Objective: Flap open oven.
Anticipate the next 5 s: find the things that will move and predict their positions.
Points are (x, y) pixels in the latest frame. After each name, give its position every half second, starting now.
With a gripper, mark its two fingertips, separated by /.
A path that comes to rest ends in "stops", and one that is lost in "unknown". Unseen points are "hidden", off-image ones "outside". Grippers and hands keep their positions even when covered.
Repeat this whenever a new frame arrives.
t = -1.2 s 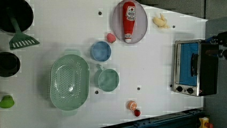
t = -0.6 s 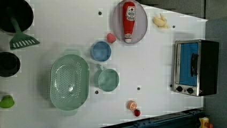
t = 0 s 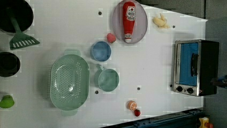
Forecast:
blue oven door with black handle: (188, 64) (188, 64) (188, 64) (188, 64) (188, 64) (188, 64) (188, 64) (185, 64) (180, 64) (173, 64) (170, 64)
robot gripper: (211, 80)/(211, 83) (202, 79)/(204, 82) (205, 70)/(205, 72) (201, 68)/(201, 70) (198, 66)/(198, 68) (195, 64)/(195, 66) (193, 63)/(193, 65) (187, 63)/(187, 65) (176, 63)/(176, 66) (164, 64)/(164, 66) (157, 64)/(157, 66)

